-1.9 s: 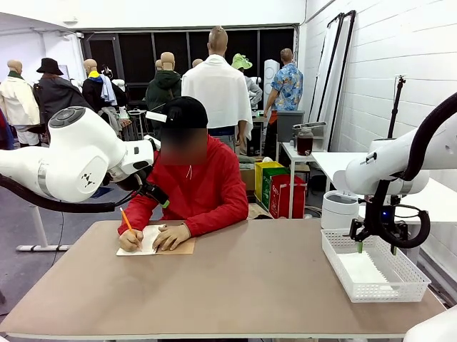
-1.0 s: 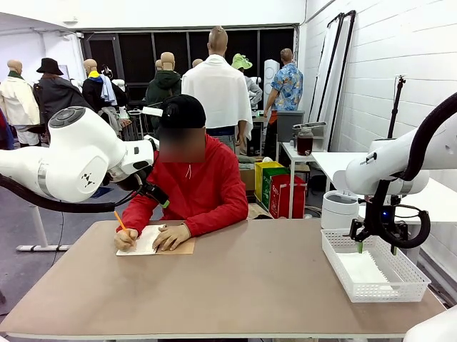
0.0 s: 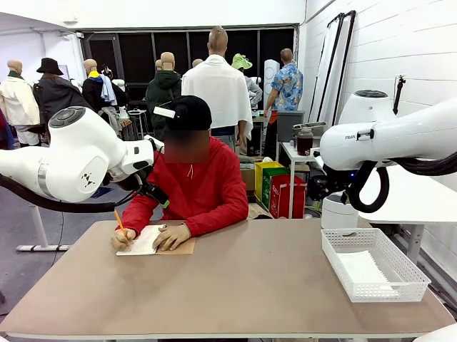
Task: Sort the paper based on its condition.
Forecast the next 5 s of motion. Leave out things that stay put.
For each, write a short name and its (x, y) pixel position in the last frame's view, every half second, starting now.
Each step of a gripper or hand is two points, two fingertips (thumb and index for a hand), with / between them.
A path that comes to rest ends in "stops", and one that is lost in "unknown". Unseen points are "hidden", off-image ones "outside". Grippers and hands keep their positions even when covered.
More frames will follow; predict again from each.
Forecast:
orange pencil: (123, 229) (122, 230) (119, 230) (115, 230) (114, 231) (130, 227) (177, 226) (213, 233) (216, 238) stops
right gripper: (315, 209)/(341, 206) (314, 209)/(341, 207) (302, 206)/(327, 202) (291, 203)/(313, 198) (286, 202)/(307, 197) stops
hand on the left: (129, 242)/(128, 246) (127, 242)/(126, 246) (124, 242)/(122, 247) (121, 242)/(118, 247) (120, 242)/(118, 247) (132, 235)/(128, 240) (149, 230)/(144, 236) (150, 242)/(144, 249) (152, 246)/(148, 254) (150, 243)/(149, 248) (151, 239)/(149, 249)
hand on the right: (159, 229)/(153, 247) (159, 229)/(153, 247) (159, 229)/(153, 247) (159, 229)/(154, 247) (159, 229)/(154, 247) (160, 225)/(158, 238) (181, 221)/(185, 226) (211, 227)/(215, 231) (212, 233)/(218, 234) (212, 233)/(218, 234) (207, 227)/(218, 231)

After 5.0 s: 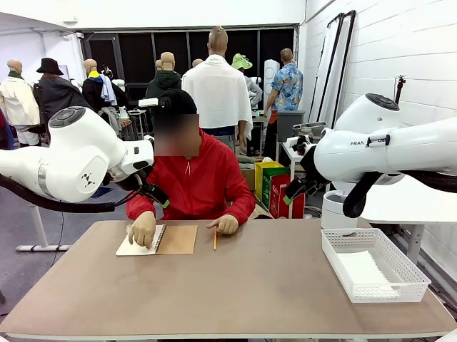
white notebook page: (140, 239) (140, 239) (140, 239) (143, 236) (152, 229) (164, 217) (175, 205) (181, 199) (177, 204) (176, 207) (181, 202)
hand on the left: (151, 239)/(149, 249) (155, 239)/(150, 249) (158, 239)/(151, 250) (163, 235)/(154, 247) (175, 226)/(169, 234) (184, 209)/(179, 216) (192, 192)/(189, 197) (188, 186)/(186, 192) (169, 198)/(170, 205) (162, 205)/(166, 212) (171, 202)/(171, 209)
hand on the right: (207, 227)/(218, 231) (185, 230)/(189, 239) (167, 232)/(166, 245) (168, 232)/(166, 245) (170, 232)/(166, 245) (171, 232)/(166, 245) (172, 232)/(166, 245) (176, 220)/(171, 231) (185, 206)/(180, 211) (190, 208)/(183, 214) (193, 203)/(184, 210)

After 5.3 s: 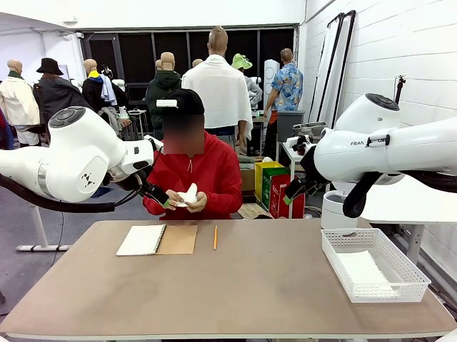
orange pencil: (216, 238) (216, 238) (216, 238) (216, 238) (216, 238) (216, 238) (216, 238) (216, 238) (216, 238) (209, 233) (183, 223)
white notebook page: (186, 196) (179, 195) (175, 196) (176, 197) (172, 200) (180, 206) (213, 235) (238, 258) stops
right gripper: (286, 202)/(306, 197) (286, 202)/(306, 197) (286, 202)/(306, 197) (286, 202)/(306, 197) (286, 202)/(306, 197) (286, 202)/(306, 197) (286, 202)/(306, 197) (285, 203)/(305, 198) (281, 207)/(299, 202) (271, 220)/(286, 212) (265, 228)/(278, 219)
hand on the left: (181, 199)/(178, 205) (180, 184)/(180, 201) (174, 187)/(177, 199) (178, 189)/(179, 203) (171, 200)/(176, 214) (169, 196)/(170, 217) (166, 203)/(166, 217) (163, 209)/(162, 217) (162, 209)/(161, 217) (167, 211)/(165, 218) (162, 213)/(160, 220)
hand on the right: (196, 195)/(186, 204) (180, 193)/(178, 203) (184, 187)/(182, 200) (176, 188)/(168, 193) (173, 187)/(164, 191) (178, 192)/(176, 200) (198, 206)/(201, 213) (213, 218)/(221, 223) (211, 223)/(217, 222) (208, 220)/(212, 224) (193, 215)/(194, 222)

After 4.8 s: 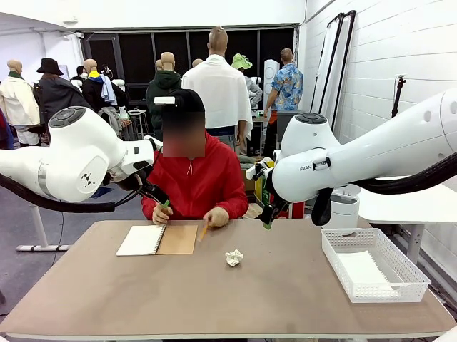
orange pencil: (205, 229) (151, 215) (132, 223) (136, 230) stops
right gripper: (266, 228)/(278, 219) (265, 229)/(277, 219) (251, 241)/(263, 231) (241, 250)/(252, 239) (238, 252)/(249, 241) (236, 254)/(245, 243) (234, 256)/(243, 246) (233, 260)/(242, 250) (232, 263)/(240, 253) (233, 263)/(238, 256) (236, 259)/(237, 255)
hand on the left: (171, 212)/(168, 219) (148, 214)/(149, 223) (144, 233)/(145, 239) (148, 242)/(147, 247) (149, 243)/(148, 248) (149, 243)/(147, 249) (148, 243)/(145, 249) (146, 243)/(143, 249) (144, 243)/(142, 249) stops
hand on the right: (206, 218)/(208, 224) (173, 210)/(173, 218) (157, 223)/(154, 239) (156, 224)/(151, 244) stops

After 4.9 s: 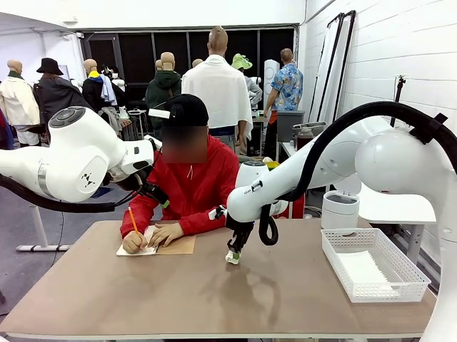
orange pencil: (136, 229) (136, 229) (132, 229) (129, 229) (126, 229) (124, 229) (123, 230) (122, 231) (121, 231) (118, 231) (116, 231)
white notebook page: (233, 257) (236, 252) (274, 220) (297, 201) (303, 198) (317, 192) (332, 187) (335, 189) (336, 192) (338, 204) (338, 220)
right gripper: (235, 260)/(236, 256) (239, 254)/(240, 251) (276, 223)/(277, 219) (299, 204)/(300, 200) (305, 201)/(306, 197) (318, 195)/(319, 192) (333, 189)/(335, 186) (336, 191)/(338, 188) (336, 194)/(339, 191) (334, 197)/(341, 193) (331, 197)/(344, 192)
hand on the left: (142, 243)/(140, 249) (142, 242)/(140, 248) (138, 242)/(136, 248) (135, 242)/(133, 249) (132, 242)/(130, 248) (130, 242)/(128, 248) (131, 243)/(128, 249) (129, 244)/(126, 249) (127, 244)/(125, 249) (124, 243)/(122, 249) (121, 243)/(119, 249)

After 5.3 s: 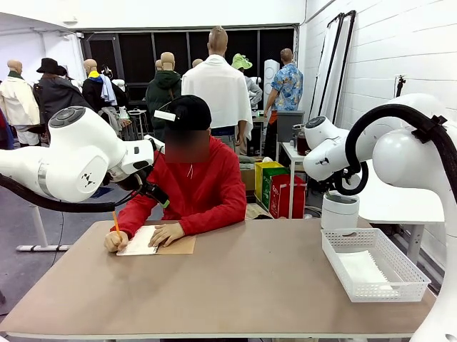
orange pencil: (118, 231) (111, 231) (117, 229) (156, 224) (204, 229) (214, 237) stops
white notebook page: (141, 240) (141, 240) (141, 240) (141, 240) (141, 240) (141, 240) (141, 240) (141, 240) (140, 238) (144, 236) (155, 223)
right gripper: (328, 196)/(346, 191) (328, 196)/(346, 191) (328, 196)/(346, 191) (328, 196)/(345, 191) (324, 194)/(342, 190) (308, 194)/(327, 190) (298, 194)/(317, 191) (295, 194)/(315, 191) (291, 193)/(311, 190) (289, 194)/(308, 192) (289, 201)/(309, 198)
hand on the left: (121, 242)/(119, 249) (118, 244)/(116, 249) (123, 239)/(120, 245) (143, 225)/(138, 231) (147, 238)/(141, 242) (153, 245)/(149, 253) (152, 243)/(150, 251) (154, 240)/(151, 249) (157, 238)/(148, 251) (165, 234)/(159, 244) (177, 219)/(171, 229)
hand on the right: (156, 227)/(149, 246) (156, 227)/(149, 246) (156, 225)/(151, 242) (165, 218)/(167, 225) (201, 222)/(204, 227) (211, 232)/(216, 234) (211, 232)/(216, 234) (201, 233)/(207, 236) (169, 232)/(167, 244) (168, 232)/(165, 246) (169, 232)/(164, 246)

